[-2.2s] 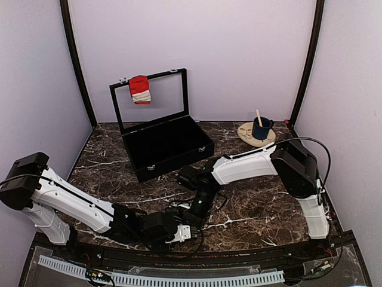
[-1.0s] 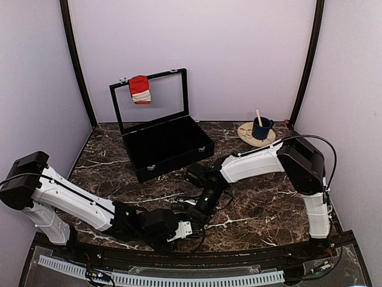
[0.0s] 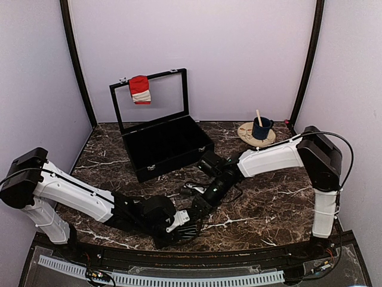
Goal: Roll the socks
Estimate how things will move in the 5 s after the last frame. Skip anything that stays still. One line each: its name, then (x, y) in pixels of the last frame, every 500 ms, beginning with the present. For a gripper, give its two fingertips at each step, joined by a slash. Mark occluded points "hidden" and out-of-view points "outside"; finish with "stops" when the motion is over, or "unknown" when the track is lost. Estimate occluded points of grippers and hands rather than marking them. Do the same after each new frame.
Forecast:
black white-striped socks: (183, 227) (182, 225) (181, 225) (179, 226) (178, 227) stops
robot's left gripper: (179, 236)/(180, 238) (177, 235)/(178, 236) (176, 234)/(177, 235) (173, 235)/(174, 235) (171, 236)/(171, 236) (170, 236)/(170, 236) (169, 236)/(170, 236) (169, 236)/(170, 237) (169, 236)/(169, 237) (167, 231)/(169, 231) (162, 222)/(166, 224)
robot's right gripper: (191, 220)/(194, 219) (198, 214)/(202, 211) (204, 208)/(208, 204) (199, 217)/(203, 210) (192, 239)/(194, 230) (185, 241)/(186, 231) (184, 241)/(184, 233) (182, 241)/(182, 234) (180, 237)/(180, 233) (180, 234)/(180, 234) (180, 234)/(180, 233)

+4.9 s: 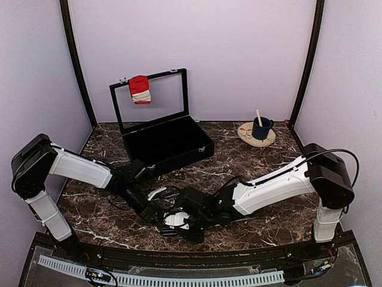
robot's left gripper: (163, 224)/(166, 226) (156, 211)/(161, 214) (152, 208)/(158, 213) (156, 215)/(163, 222) (167, 224)/(173, 234) (169, 224)/(174, 234) (171, 227)/(174, 233) (171, 227)/(174, 236) (172, 231)/(173, 233) stops
robot's right gripper: (180, 234)/(180, 233) (179, 234)/(179, 233) (180, 232)/(180, 231) (180, 231)/(180, 230) (182, 230)/(182, 230) (182, 230)/(182, 230) (182, 231)/(183, 231) (183, 231)/(183, 230) (183, 231)/(183, 231) (183, 230)/(185, 229) (184, 225)/(187, 223)

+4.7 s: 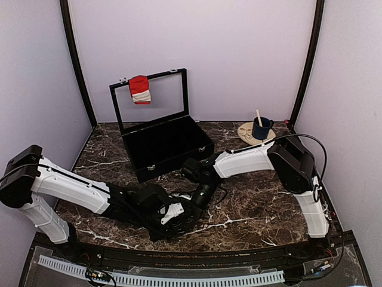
robot's right gripper: (183, 229)/(185, 228) (184, 221)/(187, 219) (187, 213)/(190, 211) (195, 205)/(199, 202) (202, 209)/(206, 203) (196, 230)/(198, 222) (188, 237)/(189, 227) (186, 239)/(186, 230) (183, 240)/(183, 231) (181, 237)/(181, 233) (180, 234)/(180, 233)

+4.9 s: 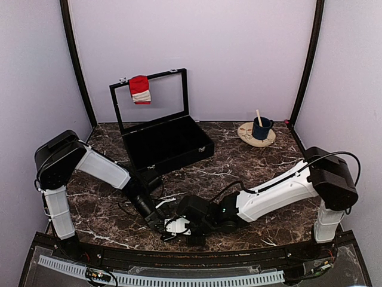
robot's left gripper: (169, 235)/(169, 236) (164, 228)/(167, 230) (158, 214)/(163, 218) (148, 198)/(155, 202) (147, 205)/(155, 210) (155, 215)/(162, 223) (166, 223)/(172, 233) (170, 226)/(174, 236) (170, 228)/(174, 237) (171, 229)/(174, 235) (173, 231)/(174, 233)

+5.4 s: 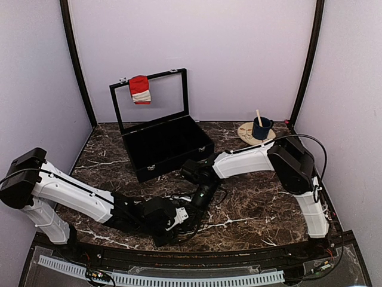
robot's right gripper: (185, 231)/(187, 229) (191, 223)/(194, 222) (195, 217)/(199, 215) (206, 206)/(211, 203) (205, 214)/(209, 208) (198, 233)/(201, 224) (188, 242)/(189, 232) (188, 243)/(188, 233) (186, 240)/(186, 231) (185, 235)/(186, 233) (185, 234)/(185, 234)

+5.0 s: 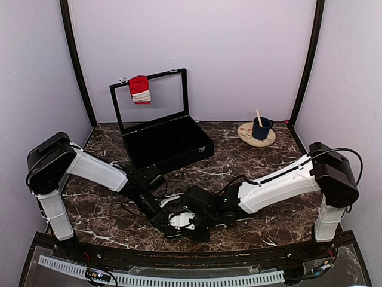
black white-striped socks: (179, 231) (179, 230) (179, 230) (179, 230) (180, 230) (182, 230) (186, 229) (190, 228) (194, 226) (196, 225) (196, 224)
robot's left gripper: (173, 232)/(175, 234) (164, 225)/(168, 227) (153, 212)/(159, 214) (156, 217)/(162, 222) (162, 225)/(168, 234) (172, 228)/(176, 238) (177, 228)/(180, 239) (179, 229)/(181, 239) (182, 230)/(183, 238) (184, 233)/(185, 238) (186, 234)/(186, 238)

